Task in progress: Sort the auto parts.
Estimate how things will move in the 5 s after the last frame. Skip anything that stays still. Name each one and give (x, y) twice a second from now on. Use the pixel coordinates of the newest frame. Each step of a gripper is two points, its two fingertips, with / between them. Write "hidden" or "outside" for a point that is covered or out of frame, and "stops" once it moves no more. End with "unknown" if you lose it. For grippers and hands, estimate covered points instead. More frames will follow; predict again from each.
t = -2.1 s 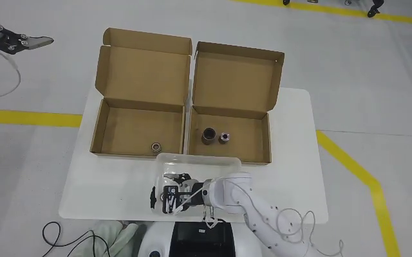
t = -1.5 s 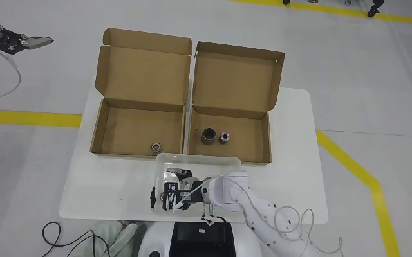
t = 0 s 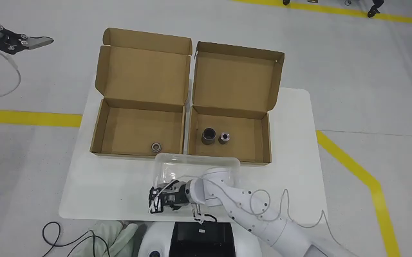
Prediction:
tapered roller bearing: hidden hidden hidden hidden hidden hidden hidden (155, 125) (154, 113) (156, 105) (163, 117)
robot's right gripper: (163, 208)/(162, 188) (167, 194)/(170, 174) (167, 200)/(169, 179) (161, 194)/(162, 183) (166, 187)/(166, 184) (167, 180)/(168, 177) (163, 158)/(164, 155) (154, 136)/(155, 132) (150, 121)/(152, 116) (150, 113)/(152, 108) (158, 125)/(159, 121)

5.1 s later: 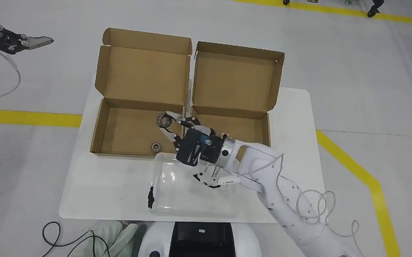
tapered roller bearing: (164, 121) (163, 124) hidden hidden hidden hidden (164, 130) stops
robot's right gripper: (160, 126)/(161, 123) (161, 126)/(162, 123) (155, 129)/(156, 127) (154, 130)/(158, 124) (145, 137)/(163, 108) (151, 145)/(171, 108) (187, 153)/(215, 120) (222, 166)/(260, 142) (244, 182)/(289, 164) (254, 188)/(306, 175) (255, 188)/(308, 175)

